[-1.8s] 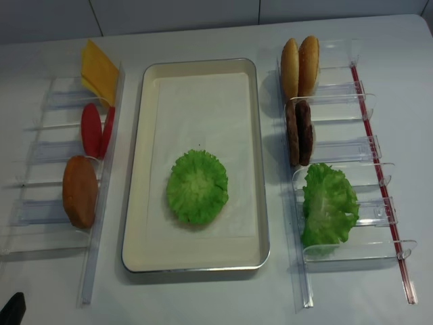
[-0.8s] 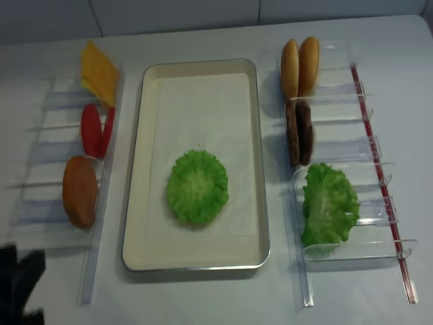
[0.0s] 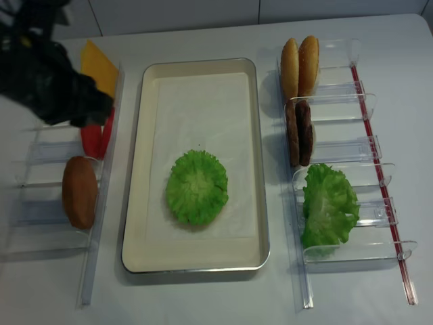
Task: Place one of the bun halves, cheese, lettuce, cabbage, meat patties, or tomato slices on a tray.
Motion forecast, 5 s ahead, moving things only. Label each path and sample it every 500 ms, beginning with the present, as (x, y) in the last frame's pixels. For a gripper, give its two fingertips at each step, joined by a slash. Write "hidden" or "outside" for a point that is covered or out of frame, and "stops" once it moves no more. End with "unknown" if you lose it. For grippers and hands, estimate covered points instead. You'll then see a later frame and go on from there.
red tomato slice: (107, 133) (107, 133) (105, 131) (121, 99) (171, 151) (206, 187) (210, 177) (207, 171) (203, 176) stops
black gripper: (104, 123)/(80, 125) (115, 133)/(93, 128) (111, 132)/(100, 129) (119, 97)/(115, 98) (162, 149)/(158, 154) (194, 187)/(189, 192) (199, 177)/(195, 182) (196, 171)/(193, 177) (193, 175)/(190, 181) stops

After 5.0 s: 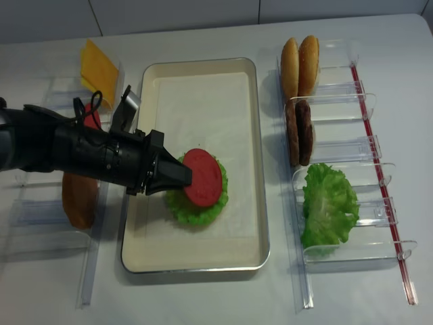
black gripper: (191, 176)/(188, 181) (191, 179)/(187, 185) (190, 181)/(187, 187) (182, 185)/(172, 197) (156, 162)/(142, 170) (117, 145)/(101, 159) (65, 175)/(44, 187) (39, 252)/(12, 244) (40, 300)/(16, 291) (35, 298)/(11, 289) (31, 292)/(6, 287)

